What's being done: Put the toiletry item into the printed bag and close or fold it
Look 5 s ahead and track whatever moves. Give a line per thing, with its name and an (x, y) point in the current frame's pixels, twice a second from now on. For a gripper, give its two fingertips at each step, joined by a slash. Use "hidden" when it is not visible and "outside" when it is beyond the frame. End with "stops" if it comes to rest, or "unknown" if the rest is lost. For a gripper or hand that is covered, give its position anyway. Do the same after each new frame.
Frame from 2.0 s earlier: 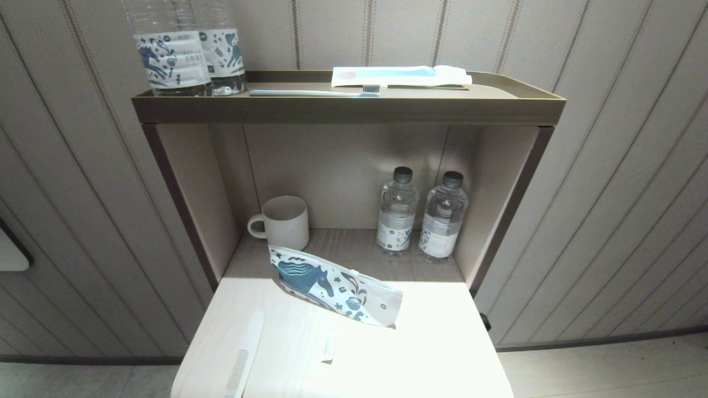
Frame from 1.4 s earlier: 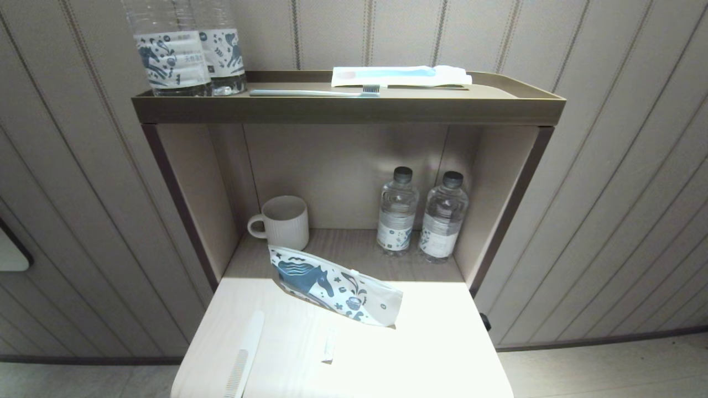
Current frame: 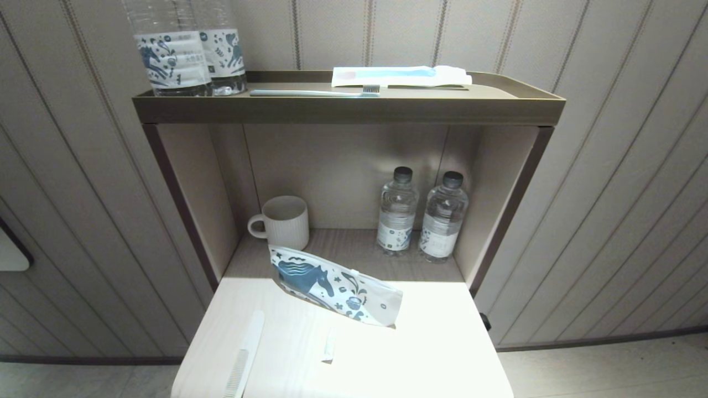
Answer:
blue horse-print zip pouch: (334, 287) (334, 287) (334, 287) (334, 287) (334, 287) (334, 287) (334, 287) (334, 287) (334, 287) (338, 284) (351, 276)
robot's right gripper: outside outside (656, 372)/(657, 369) (557, 344)/(573, 313) (478, 358)/(498, 301) (405, 339)/(430, 285) (377, 330)/(403, 280) (365, 328)/(391, 280) (369, 315)/(384, 288) (375, 301)/(376, 300) (387, 294)/(388, 293)

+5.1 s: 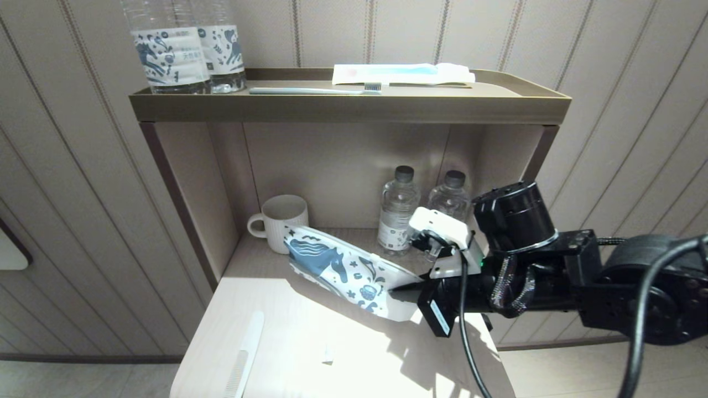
blue horse-print zip pouch: (353, 275) (379, 295) (367, 346) (345, 328) (324, 310) (306, 303) (294, 299) (280, 291) (265, 292) (255, 291) (252, 289)
robot's left gripper: outside outside (102, 259)/(102, 261) (261, 225)/(261, 227) (294, 239)/(294, 241) (303, 264)/(303, 266) (303, 257)/(298, 317) (289, 234)/(279, 314) (297, 231)/(290, 310) (299, 222)/(295, 300) (300, 221)/(296, 300)
robot's right gripper: (391, 294)/(392, 292) (434, 321)/(435, 319) (432, 358)/(433, 354) (389, 316)/(390, 313) (378, 315)/(379, 312) (365, 310)/(366, 307) (356, 309)/(357, 306) (341, 302)/(342, 299) (329, 302)/(329, 299) stops

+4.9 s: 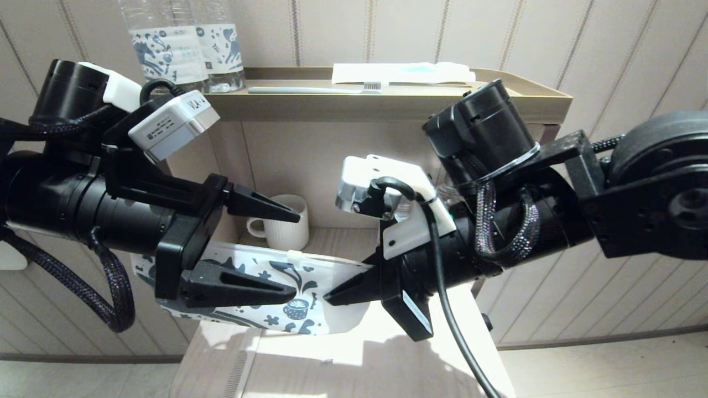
blue horse-print zip pouch: (251, 289) (253, 289) (254, 289) (252, 289) (255, 293) (269, 301) (300, 305) (331, 307) (345, 309) (347, 309) (349, 301)
robot's left gripper: (300, 222)/(296, 301) (300, 224)/(296, 303) (301, 235)/(300, 288) (302, 258)/(302, 261) (300, 259)/(300, 263) (287, 267)/(287, 271) (265, 269)/(265, 273) (250, 274)/(250, 277) (239, 275)/(239, 278) (240, 272)/(239, 286) (247, 262)/(245, 314)
robot's right gripper: (325, 301)/(326, 298) (324, 301)/(325, 298) (325, 301)/(325, 298) (326, 298)/(327, 295) (331, 299)/(332, 297) (347, 302)/(347, 299) (373, 303)/(373, 300) (403, 307)/(403, 304) (416, 311)/(416, 308) (414, 313)/(414, 310) (408, 311)/(408, 308)

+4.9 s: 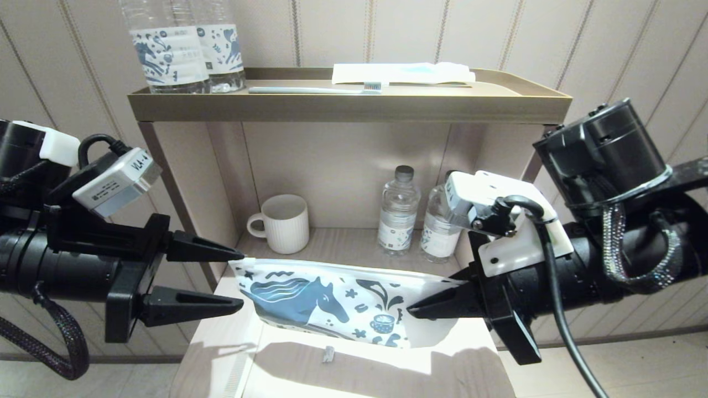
blue horse-print zip pouch: (350, 302) (346, 301) (334, 298) (326, 292) (319, 287) (319, 287) (321, 290) (322, 291) (324, 292) (333, 290) (349, 284)
robot's left gripper: (243, 261)/(242, 308) (253, 261)/(251, 323) (263, 266)/(257, 338) (264, 281)/(261, 317) (264, 300)/(264, 302) (275, 299)/(275, 301) (277, 300)/(277, 302) (290, 297)/(290, 299) (291, 288)/(291, 316) (270, 274)/(270, 323) (251, 275)/(253, 329)
robot's right gripper: (410, 313)/(410, 310) (407, 313)/(407, 310) (397, 312)/(397, 309) (393, 311)/(393, 308) (384, 303)/(384, 300) (357, 305)/(357, 302) (359, 305)/(360, 303) (353, 302)/(354, 300) (357, 309)/(357, 306) (377, 313)/(377, 310) (408, 296)/(408, 293)

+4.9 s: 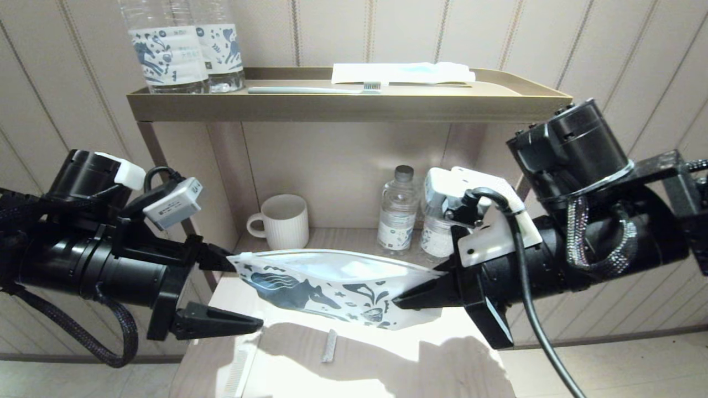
blue horse-print zip pouch: (341, 289) (373, 273) (405, 256) (415, 266) (423, 272) (425, 272) (428, 272) (430, 273) (431, 277) (432, 276) (434, 270)
robot's left gripper: (260, 273)/(261, 327) (217, 292)/(227, 327) (190, 310)/(191, 311) outside outside outside outside outside (163, 392)/outside (175, 374)/outside (171, 370)/outside
robot's right gripper: (395, 304)/(395, 301) (438, 274)/(439, 272) (457, 278)/(457, 276) (467, 290)/(467, 288) (474, 297)/(474, 294) (475, 296)/(476, 293) (480, 296)/(480, 293) (479, 297)/(479, 295) (478, 301)/(478, 298) (483, 301)/(483, 299) (478, 297)/(478, 294)

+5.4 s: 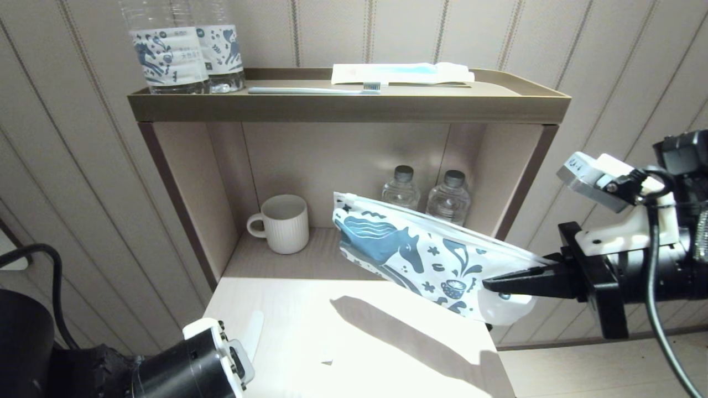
robot's left gripper: (153, 382)/outside (160, 392)/outside (170, 385)/outside (178, 395)/outside (192, 392)/outside (190, 384)/outside (198, 378)/outside (193, 384)/outside (201, 387)/outside (201, 394)/outside outside

